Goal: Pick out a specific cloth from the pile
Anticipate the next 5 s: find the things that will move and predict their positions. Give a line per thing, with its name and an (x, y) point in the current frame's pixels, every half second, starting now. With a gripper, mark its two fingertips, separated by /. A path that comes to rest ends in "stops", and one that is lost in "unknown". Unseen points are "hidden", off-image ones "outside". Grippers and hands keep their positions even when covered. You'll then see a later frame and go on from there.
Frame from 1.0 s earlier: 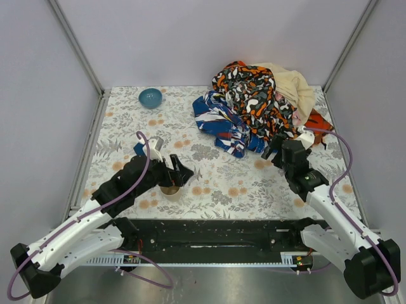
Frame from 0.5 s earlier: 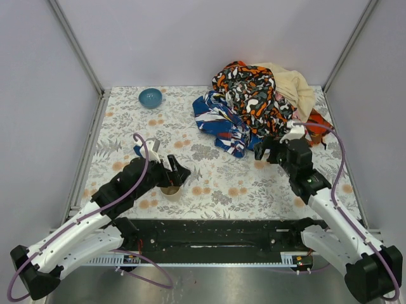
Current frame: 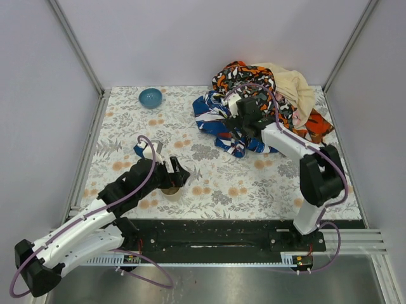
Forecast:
yellow cloth: hidden hidden hidden hidden (237, 117) (237, 116) (237, 116) (234, 111) (223, 100) (228, 109) (234, 150)
blue, white and red patterned cloth: (226, 125) (224, 126) (222, 127) (221, 125) (252, 105) (266, 103) (268, 103) (267, 104) (265, 109) (260, 116) (259, 113)
orange and black camouflage cloth: (254, 99) (253, 103) (253, 107) (255, 110) (268, 102) (275, 103) (277, 103) (277, 104) (278, 105) (277, 105) (275, 103)
left gripper: (180, 186)/(190, 174) (177, 186)/(186, 174) (174, 186)/(182, 175) (172, 186)/(178, 175) (184, 170)/(189, 160) (216, 133)/(219, 125) (233, 123)/(237, 116) (229, 115)/(231, 111) (222, 83)/(225, 79) (224, 92)/(228, 87) (231, 136)/(235, 133)
right gripper: (232, 136)/(225, 124) (227, 136)/(220, 125) (221, 135)/(215, 126) (220, 126)/(216, 121) (274, 95)/(271, 90) (298, 101)/(296, 95) (300, 105)/(298, 99) (301, 108)/(299, 101) (300, 112)/(299, 102) (299, 111)/(306, 92) (303, 117)/(321, 96)

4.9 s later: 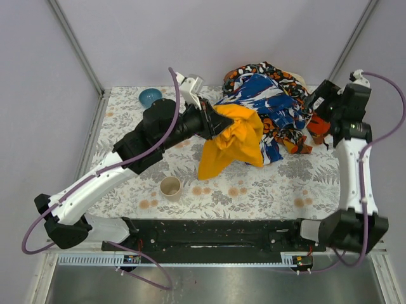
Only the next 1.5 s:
yellow cloth: (232, 139) (236, 178) (224, 184) (225, 186)
left gripper: (230, 125)/(233, 121) (229, 168)/(233, 165) (215, 178)/(218, 172) (234, 180)/(242, 170)
right gripper: (306, 106)/(324, 84) (293, 147)/(313, 131) (286, 158)/(307, 143) (284, 159)/(305, 144)

